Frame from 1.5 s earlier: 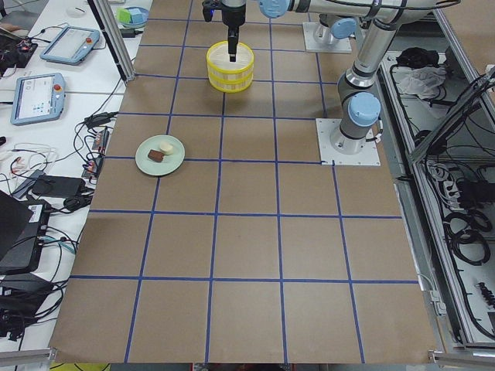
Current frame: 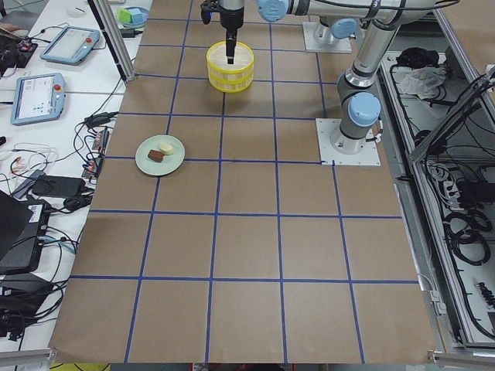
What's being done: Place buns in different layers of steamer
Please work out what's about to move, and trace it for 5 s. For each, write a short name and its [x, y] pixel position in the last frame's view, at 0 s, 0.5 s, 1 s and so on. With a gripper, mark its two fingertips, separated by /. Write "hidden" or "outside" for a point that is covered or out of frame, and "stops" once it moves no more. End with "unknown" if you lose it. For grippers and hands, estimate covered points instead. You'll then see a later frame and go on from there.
white bun: [166, 148] [166, 148] [166, 148] [166, 148] [166, 148] [166, 148] [166, 148] [166, 148] [166, 148] [166, 146] [164, 136]
yellow steamer layer with white liner: [230, 61] [230, 61] [230, 61] [230, 61] [230, 61] [230, 61] [229, 60] [227, 59] [232, 35] [237, 13] [240, 2]
robot's left gripper: [230, 65]/[232, 50] [228, 71]/[228, 56] [211, 100]/[211, 85] [190, 120]/[193, 105] [174, 138]/[183, 124] [168, 145]/[178, 135] [164, 144]/[173, 137] [161, 147]/[170, 140] [160, 148]/[168, 141] [164, 146]/[166, 145] [160, 137]/[161, 136]
robot's right gripper: outside outside outside [231, 15]/[233, 4] [228, 37]/[229, 27] [226, 45]/[227, 35] [227, 48]/[227, 42] [228, 46]/[228, 45] [233, 29]/[233, 28] outside outside

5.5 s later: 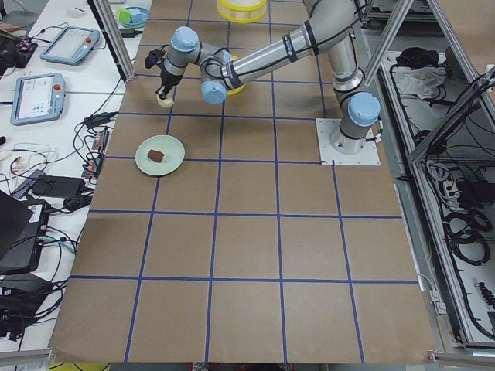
white bun: [165, 100] [186, 85] [207, 70] [212, 69] [212, 71] [213, 74] hidden hidden hidden hidden hidden
yellow steamer layer with white liner: [242, 2] [243, 2] [243, 2] [242, 3] [239, 5] [236, 8] [232, 23] [228, 46] [225, 60] stops
robot's left gripper: [164, 97]/[164, 97] [186, 70]/[186, 70] [206, 65]/[206, 64] [212, 71]/[215, 65] [208, 77]/[214, 64] [197, 94]/[202, 81] [183, 111]/[189, 97] [173, 136]/[181, 120] [164, 157]/[173, 140] [155, 161]/[165, 144] [155, 163]/[163, 149]
robot's right gripper: outside outside outside outside outside outside [227, 14]/[227, 13] [226, 38]/[226, 37] [227, 45]/[228, 44] stops

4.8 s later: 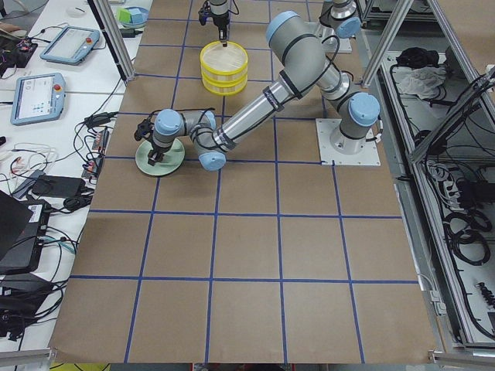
brown bun: [155, 155] [155, 155] [154, 152] [155, 137] [157, 117] [170, 96] [192, 73] [214, 51] [217, 53] [219, 57] [221, 60]
robot's left gripper: [154, 162]/[163, 147] [156, 162]/[161, 152] [155, 156]/[157, 152] [153, 143]/[155, 140] [159, 122]/[161, 119] [174, 80]/[175, 78] [200, 56]/[201, 54] [217, 54]/[218, 52] [215, 59]/[218, 48] [213, 62]/[216, 47] [214, 62]/[215, 46]
robot's right gripper: [225, 47]/[225, 45] [224, 48]/[224, 47] [223, 49]/[223, 48] [224, 45]/[224, 39] [233, 11]/outside outside outside outside outside stops

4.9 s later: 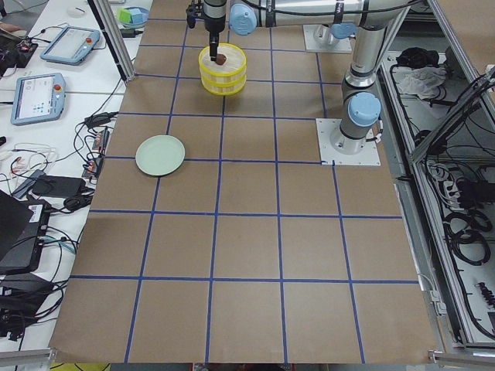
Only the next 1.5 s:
robot's left gripper: [214, 61]/[215, 45] [219, 67]/[219, 51] [230, 70]/[230, 54] [234, 70]/[233, 54]

